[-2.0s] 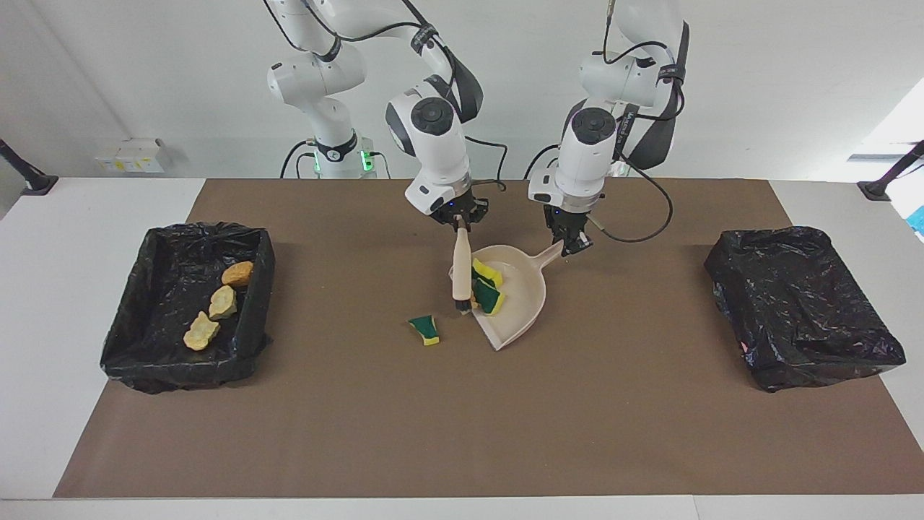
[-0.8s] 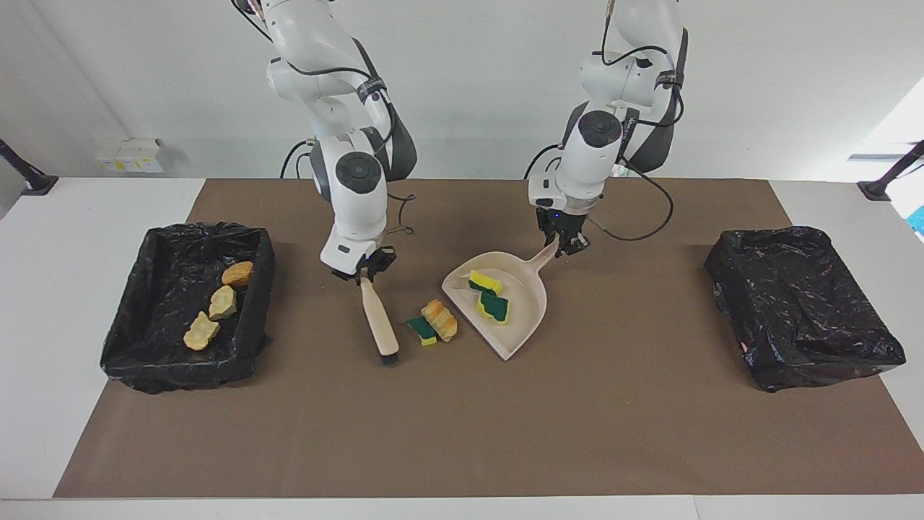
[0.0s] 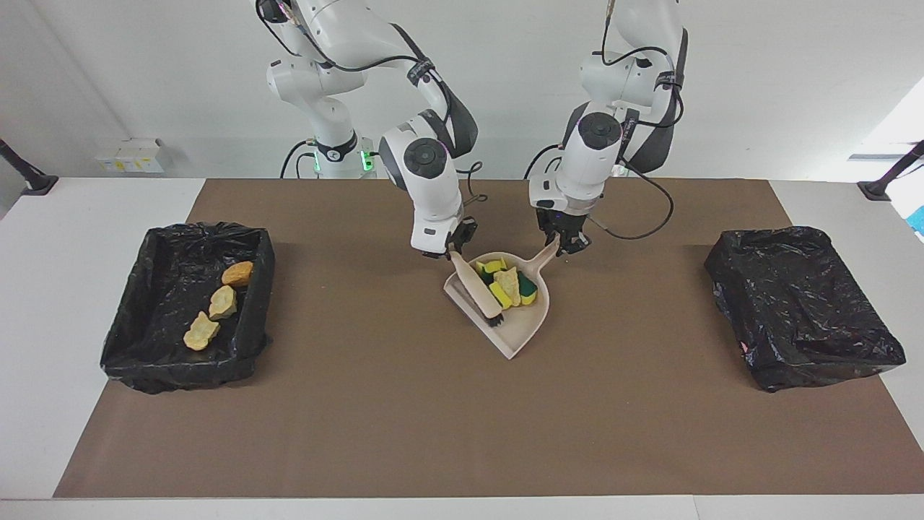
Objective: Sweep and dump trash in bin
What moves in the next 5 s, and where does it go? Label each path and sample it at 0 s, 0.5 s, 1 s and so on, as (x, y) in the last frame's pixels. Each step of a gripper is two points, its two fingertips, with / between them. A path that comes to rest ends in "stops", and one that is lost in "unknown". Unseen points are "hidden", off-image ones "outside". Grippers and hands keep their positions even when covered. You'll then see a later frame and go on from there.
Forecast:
beige hand brush: (475, 287) (449, 273) (435, 253) (419, 280) (443, 288) (474, 282) (473, 274) (455, 278) (449, 287) (442, 300) (453, 304)
beige dustpan: (502, 298) (512, 310) (525, 316) (527, 303) (527, 299) (528, 301) (531, 309) (532, 318) (530, 315) (528, 308) (527, 305)
yellow and green sponge piece: (498, 293) (478, 309) (462, 329) (459, 332) (477, 329) (498, 326) (497, 325) (482, 336) (480, 344) (480, 335) (486, 327)
yellow and green sponge piece: (491, 267) (494, 284) (504, 292) (509, 279) (512, 274) (513, 276) (513, 285) (509, 297) (507, 294) (508, 287) (508, 283)
yellow and green sponge piece: (525, 287) (531, 306) (545, 311) (548, 299) (549, 295) (550, 297) (552, 305) (551, 314) (549, 312) (548, 305) (547, 302)
piece of bread: (508, 285) (507, 305) (520, 311) (523, 301) (523, 296) (524, 298) (526, 305) (526, 317) (525, 314) (524, 306) (524, 302)
robot's left gripper: (549, 247)/(559, 255) (554, 256)/(565, 264) (566, 260)/(577, 267) (572, 247)/(582, 255) (572, 246)/(582, 254) (575, 248)/(585, 256) (574, 255)/(585, 263) (569, 261)/(580, 268) (568, 260)/(579, 267) (568, 251)/(578, 258) (568, 250)/(579, 258)
robot's right gripper: (448, 258)/(456, 253) (425, 239)/(435, 236) (423, 212)/(434, 211) (399, 246)/(409, 245) (422, 267)/(432, 265) (453, 257)/(462, 253) (450, 234)/(460, 230) (426, 252)/(436, 248) (428, 247)/(438, 244) (409, 263)/(419, 260) (429, 273)/(438, 269)

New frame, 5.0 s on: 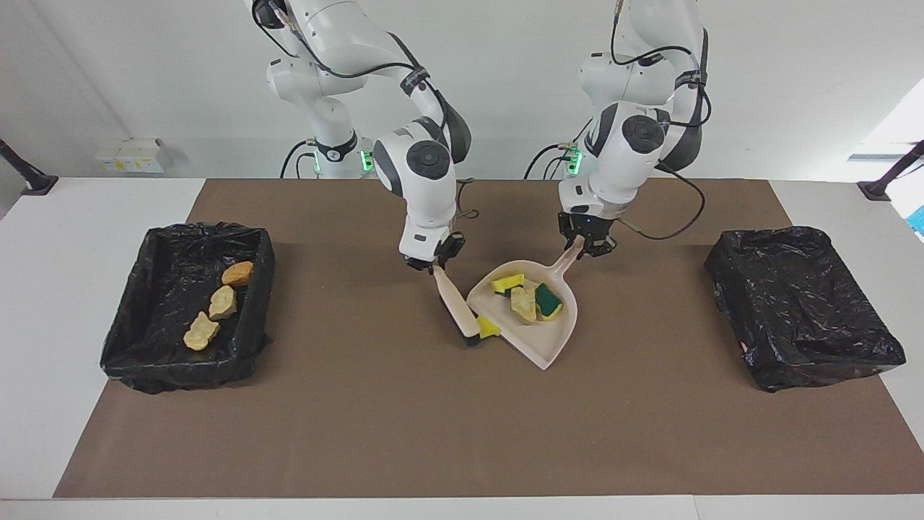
beige hand brush: (455, 303) (477, 280) (499, 256) (494, 242) (490, 217) stops
beige dustpan: (527, 305) (527, 305) (527, 305) (527, 305) (531, 308) (569, 313) (644, 300) (739, 282) (819, 260) (872, 251) (881, 265)
yellow and green sponge piece: (487, 326) (493, 316) (499, 306) (495, 295) (498, 296) (534, 304) (605, 303) (697, 292) (773, 273) (822, 265) (816, 282)
yellow and green sponge piece: (508, 283) (513, 280) (517, 276) (515, 276) (518, 279) (552, 284) (617, 276) (704, 263) (777, 245) (828, 239) (835, 257)
yellow and green sponge piece: (547, 302) (547, 302) (547, 302) (547, 302) (551, 303) (588, 309) (658, 292) (749, 275) (828, 252) (885, 244) (894, 264)
piece of bread: (524, 302) (524, 302) (524, 302) (523, 302) (527, 305) (565, 312) (638, 301) (731, 286) (809, 265) (858, 259) (850, 284)
robot's left gripper: (568, 250)/(579, 258) (568, 250)/(579, 258) (568, 250)/(579, 257) (568, 250)/(579, 258) (572, 251)/(583, 259) (602, 254)/(614, 261) (667, 231)/(681, 238) (754, 211)/(770, 216) (833, 180)/(850, 183) (896, 170)/(916, 173) outside
robot's right gripper: (431, 272)/(440, 268) (454, 259)/(463, 254) (475, 225)/(485, 221) (474, 202)/(484, 199) (481, 177)/(491, 177) (477, 177)/(486, 176) (478, 186)/(487, 186) (477, 191)/(496, 191) (451, 181)/(490, 180) (392, 189)/(436, 183) (299, 211)/(347, 200)

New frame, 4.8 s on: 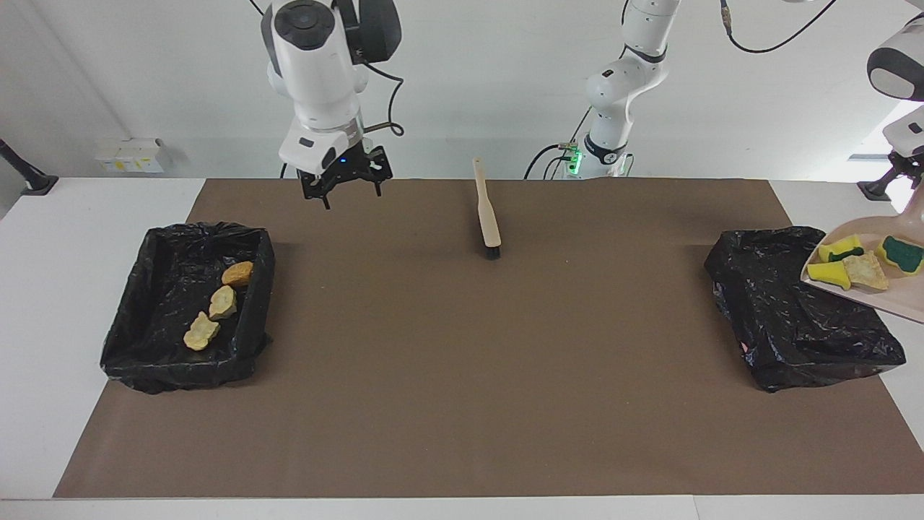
beige dustpan: (881, 260) (881, 274) (884, 262) (884, 259) (883, 263) (888, 262) (898, 254) (889, 256) (809, 274) (667, 297) (570, 323)
yellow and green sponge piece: (829, 274) (793, 296) (784, 294) (780, 293) (780, 293) (780, 293) (780, 293) (780, 293) hidden (780, 293) (780, 293)
yellow and green sponge piece: (840, 250) (824, 270) (813, 281) (810, 287) (808, 287) (808, 287) (808, 287) (808, 288) hidden (810, 289) (810, 289)
yellow and green sponge piece: (901, 256) (881, 279) (861, 269) (842, 264) (833, 270) (830, 272) (826, 281) (807, 306) (800, 318) stops
piece of bread: (865, 272) (823, 306) (815, 313) stops
robot's left gripper: (918, 183)/outside outside outside outside outside outside outside outside (847, 186)/(869, 191) (689, 218)/(706, 223) (564, 252)/(579, 254)
robot's right gripper: (332, 205)/(378, 193) (261, 213)/(310, 206) (230, 211)/(279, 207) (220, 196)/(271, 194) stops

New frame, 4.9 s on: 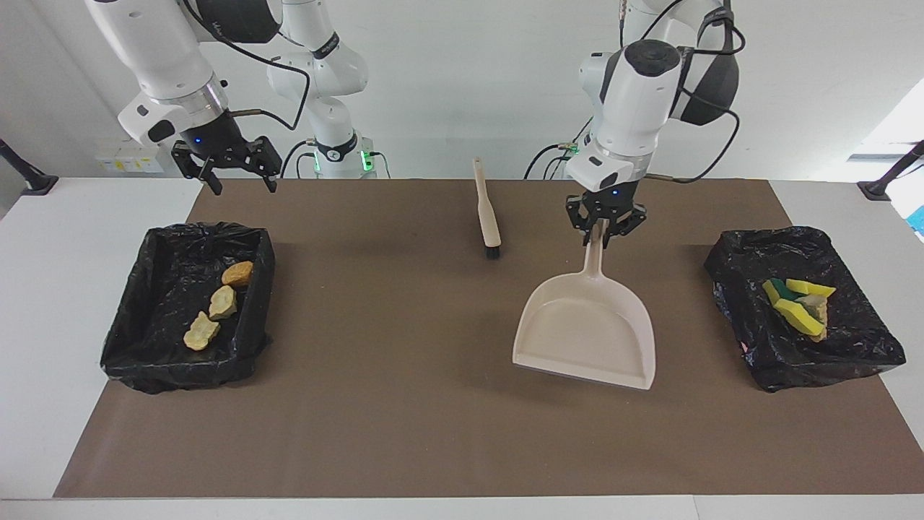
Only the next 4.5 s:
beige dustpan: (586, 321) (513, 331) (482, 333) stops
robot's left gripper: (587, 243)/(603, 246) (499, 272)/(513, 274) (481, 267)/(494, 269) (485, 269)/(498, 271) (479, 268)/(512, 269) (545, 295)/(584, 289) (631, 276)/(672, 274) (690, 239)/(734, 241) (711, 185)/(760, 189) (703, 181)/(751, 183)

